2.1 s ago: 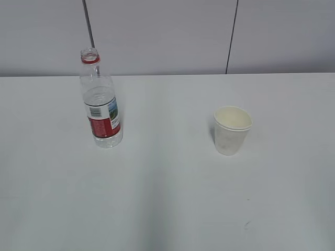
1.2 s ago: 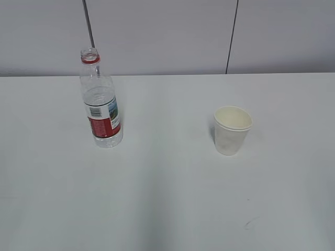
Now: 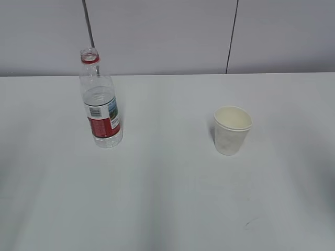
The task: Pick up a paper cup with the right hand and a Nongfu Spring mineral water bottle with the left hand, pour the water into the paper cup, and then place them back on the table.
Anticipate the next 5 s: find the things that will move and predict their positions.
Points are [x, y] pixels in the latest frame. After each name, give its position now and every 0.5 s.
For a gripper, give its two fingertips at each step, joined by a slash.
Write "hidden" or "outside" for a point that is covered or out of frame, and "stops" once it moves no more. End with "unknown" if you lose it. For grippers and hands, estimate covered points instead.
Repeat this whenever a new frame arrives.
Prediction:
right gripper: outside outside outside [299, 112]/[326, 101] [255, 127]/[288, 113] [244, 141]/[273, 129] [240, 142]/[268, 130] [235, 143]/[263, 132] [230, 142]/[257, 132] [219, 136]/[246, 126] [215, 135]/[244, 127]

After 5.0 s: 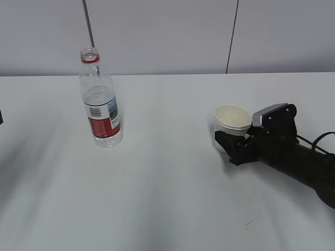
white paper cup: [232, 129] [233, 128] [233, 128] [233, 128] [233, 128] [233, 128] [233, 128] [233, 128] [216, 139] [195, 144] [177, 138]
left gripper: outside [4, 94]/[0, 83] [25, 97]/[0, 85] [62, 106]/[20, 93] [91, 127]/[55, 116] [109, 117]/[79, 108] [119, 108]/[91, 101] [118, 107]/[92, 102] [123, 109]/[97, 103] [120, 107]/[94, 96] [113, 109]/[89, 94]
right gripper: [215, 135]/[244, 127] [218, 133]/[243, 126] [219, 132]/[242, 126] [219, 132]/[242, 126] [219, 132]/[242, 126] [219, 132]/[242, 126] [219, 132]/[242, 126] [220, 132]/[242, 126] [204, 146]/[228, 133] [185, 152]/[207, 134] [168, 145]/[188, 127]

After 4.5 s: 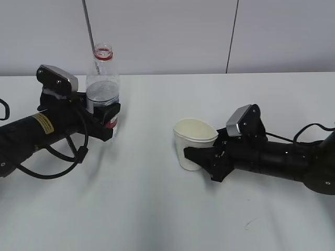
clear water bottle with red label: [103, 97] [98, 100] [92, 102] [88, 100] [83, 98] [81, 95] [80, 93] [79, 90] [79, 87] [79, 85] [79, 83]
white paper cup: [194, 144] [176, 138] [158, 131] [151, 130] [150, 128] [148, 129] [145, 129] [143, 130] stops
left gripper: [120, 107]/[94, 96] [113, 109]/[88, 94] [106, 111]/[83, 93] [101, 111]/[79, 89] [95, 110]/[75, 83] [92, 108]/[77, 79] [89, 106]/[79, 75] [86, 104]/[82, 72] [85, 102]/[82, 70] [82, 99]/[81, 66] [81, 98]/[81, 65]
right gripper: [184, 152]/[206, 134] [167, 145]/[188, 127] [150, 138]/[169, 120] [142, 137]/[161, 119] [141, 135]/[160, 117] [140, 136]/[158, 117] [138, 137]/[156, 117] [136, 139]/[153, 118] stops

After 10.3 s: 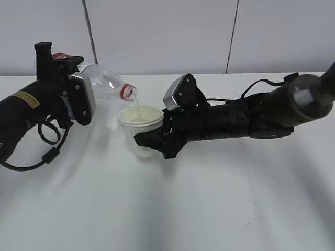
clear water bottle with red label: [81, 77] [81, 77] [80, 77] [79, 77] [78, 78] [72, 76] [70, 83] [72, 89] [78, 86] stops
white paper cup: [142, 131] [142, 131] [142, 129] [143, 127] [144, 124] [145, 118] [146, 114] [158, 103] [191, 90] [218, 88] [220, 97]
left gripper: [82, 92]/[83, 59] [82, 92]/[83, 59] [82, 92]/[83, 59] [83, 92]/[81, 59] [85, 91]/[76, 60] [86, 84]/[62, 73] [88, 89]/[59, 86] [91, 95]/[61, 92] [98, 92]/[67, 89] stops
right gripper: [134, 139]/[152, 118] [134, 139]/[152, 118] [134, 137]/[153, 116] [135, 135]/[153, 114] [135, 131]/[154, 111] [135, 126]/[155, 107] [136, 120]/[157, 103] [148, 108]/[169, 95] [180, 93]/[202, 84] [207, 92]/[229, 83] [208, 100]/[231, 92]

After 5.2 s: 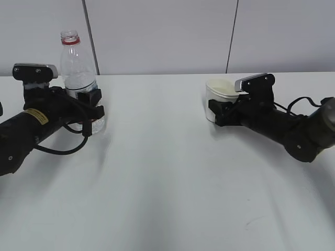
clear water bottle with red label: [81, 87] [81, 87] [81, 87] [82, 87] [82, 87] [82, 87] [82, 87] [83, 88] [84, 92] stops
left gripper: [100, 93]/[70, 90] [100, 93]/[70, 90] [101, 93]/[70, 90] [101, 93]/[71, 90] [101, 93]/[71, 90] [102, 93]/[71, 90] [102, 93]/[71, 90] [102, 94]/[71, 92] [103, 98]/[71, 97] [104, 97]/[70, 96] [107, 92]/[67, 88]
right gripper: [208, 104]/[231, 96] [208, 103]/[231, 96] [209, 102]/[231, 96] [209, 103]/[231, 96] [207, 104]/[234, 97] [207, 109]/[234, 101] [210, 114]/[234, 107] [219, 112]/[244, 105] [225, 102]/[252, 95] [226, 100]/[253, 93] [228, 97]/[256, 90]

